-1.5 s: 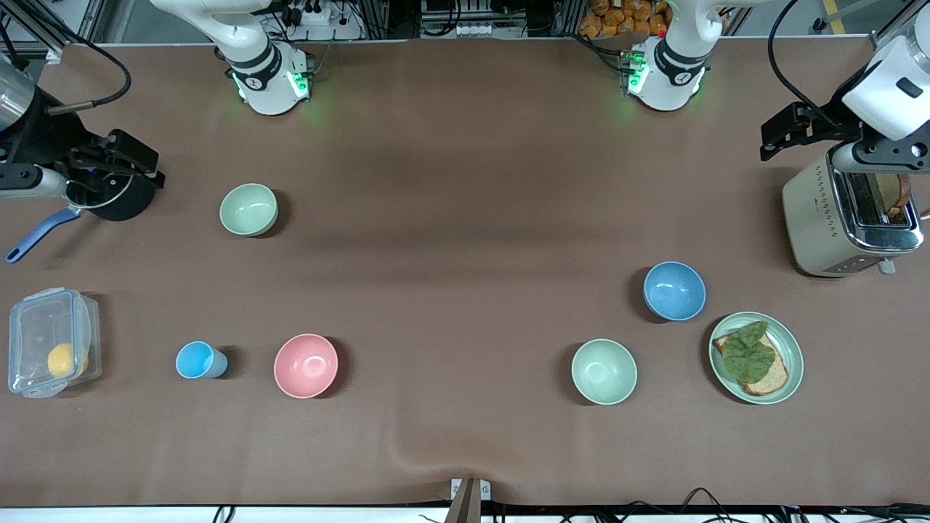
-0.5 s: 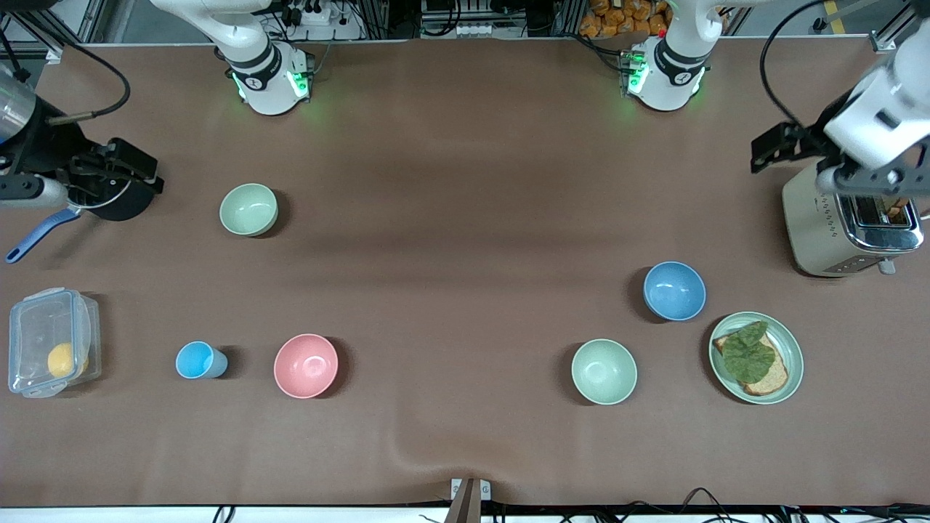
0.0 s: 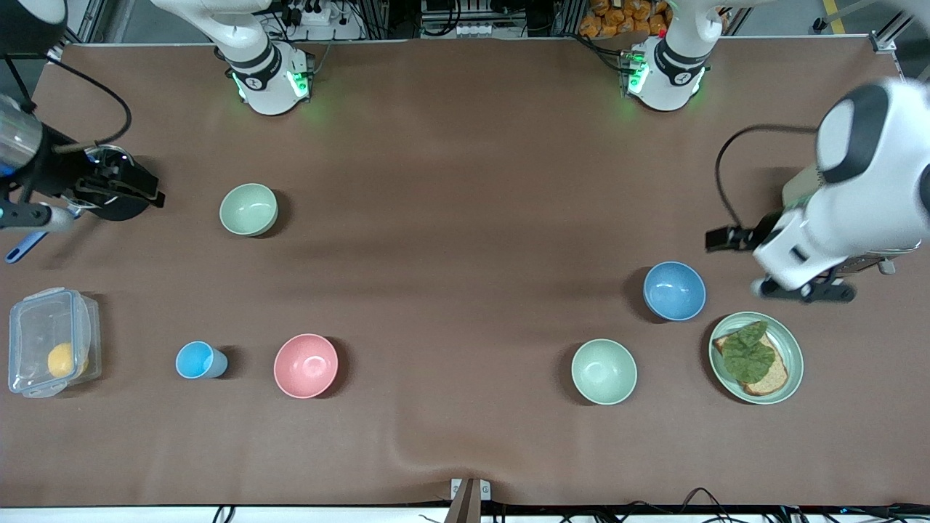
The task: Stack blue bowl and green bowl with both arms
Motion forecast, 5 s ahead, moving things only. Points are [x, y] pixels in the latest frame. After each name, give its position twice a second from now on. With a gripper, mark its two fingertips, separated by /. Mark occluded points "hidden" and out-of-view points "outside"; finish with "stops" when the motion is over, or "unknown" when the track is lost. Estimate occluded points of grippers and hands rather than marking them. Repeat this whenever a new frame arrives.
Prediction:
green bowl: [248, 209] [248, 209] [248, 209] [248, 209] [248, 209] [248, 209] [248, 209] [248, 211] [258, 218] [299, 217] [354, 210]
blue bowl: [674, 291] [674, 291] [674, 291] [674, 291] [678, 289] [682, 288] [686, 286] [697, 274] [660, 251] [618, 234] [592, 227]
robot's left gripper: [709, 249]/[760, 251] [656, 283]/[699, 285] [642, 284]/[683, 285] [637, 285]/[674, 286] [649, 287]/[658, 287] [651, 295]/[653, 295] [647, 282]/[649, 282] [654, 270]/[657, 270] [627, 265]/[630, 264] [590, 258]/[592, 256] [566, 259]/[568, 257]
robot's right gripper: [107, 203]/[161, 202] [105, 214]/[159, 216] [139, 226]/[186, 228] [168, 219]/[210, 220] [184, 219]/[224, 219] [180, 220]/[217, 219] [198, 225]/[226, 223] [216, 225]/[228, 224] [230, 223]/[232, 223] [270, 219]/[272, 219] [338, 210]/[340, 210]

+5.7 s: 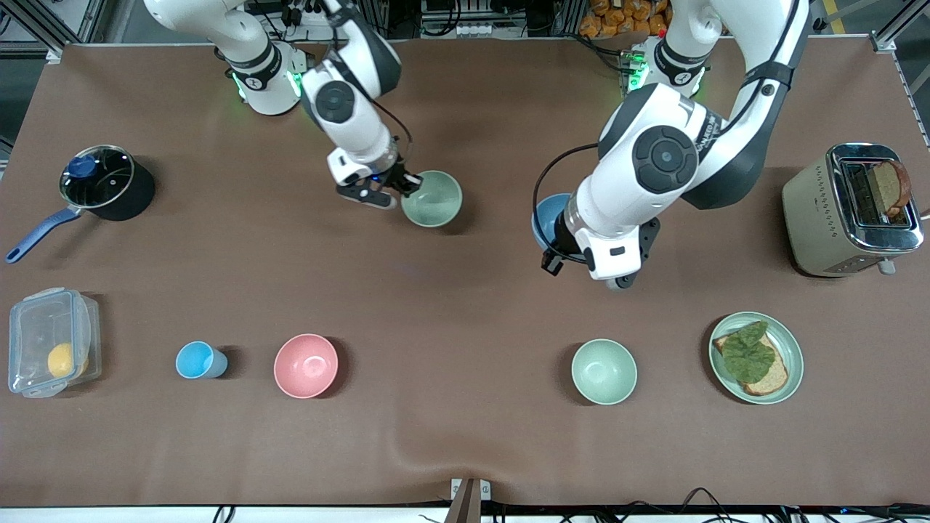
green bowl: [432, 199] [456, 205] [462, 213] [462, 214] [462, 214] hidden hidden hidden hidden [462, 214] [462, 214]
blue bowl: [562, 221] [545, 212] [528, 203] [523, 202] [503, 201] [484, 204] [467, 209] [462, 214] stops
robot's left gripper: [548, 256]/[550, 254] [530, 248]/[532, 246] [513, 238]/[514, 236] [509, 236]/[511, 234] [485, 234]/[487, 232] [467, 231]/[468, 229] [445, 231]/[446, 229] [442, 231]/[443, 229] [433, 237]/[447, 215] [439, 245]/[462, 213] [498, 272]/[527, 239]
robot's right gripper: [405, 194]/[407, 194] [431, 197]/[432, 198] [437, 204]/[439, 205] [425, 202]/[447, 215] [408, 208]/[431, 234] [407, 213]/[419, 246] [410, 220]/[417, 254] [420, 216]/[426, 250] [420, 216]/[426, 251] [420, 217]/[426, 251] [397, 215]/[409, 249]

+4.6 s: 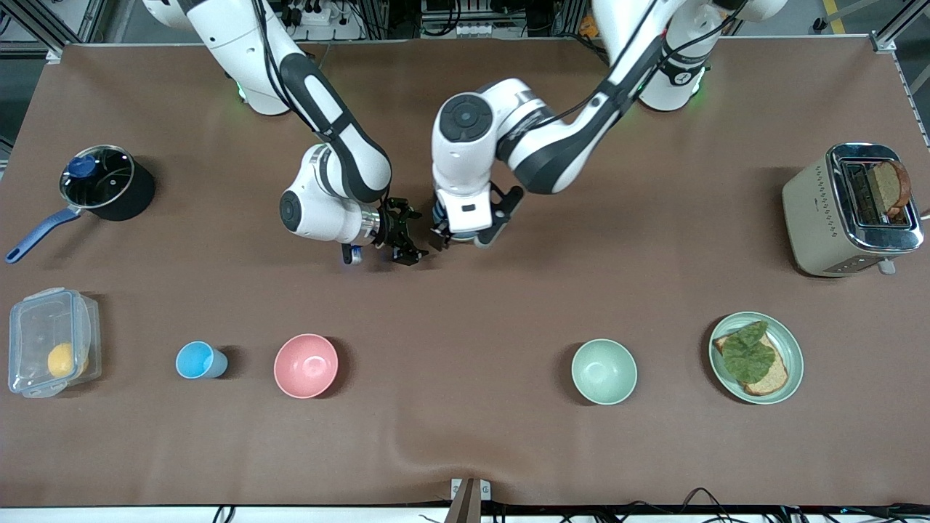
robot's left gripper: [445, 246]/[469, 213] [515, 277]/[545, 244] [610, 283]/[650, 252] [669, 247]/[720, 227] [725, 195]/[784, 184] [766, 153]/[831, 155] [775, 154]/[841, 154] [773, 155]/[839, 156] [763, 154]/[828, 156] stops
robot's right gripper: [419, 217]/[426, 251] [391, 215]/[403, 248] [372, 210]/[386, 243] [339, 203]/[357, 237] [281, 199]/[303, 233] [246, 198]/[272, 231] [215, 198]/[246, 230] [181, 192]/[222, 216] [140, 194]/[187, 209] [116, 202]/[166, 212] [116, 204]/[168, 212]

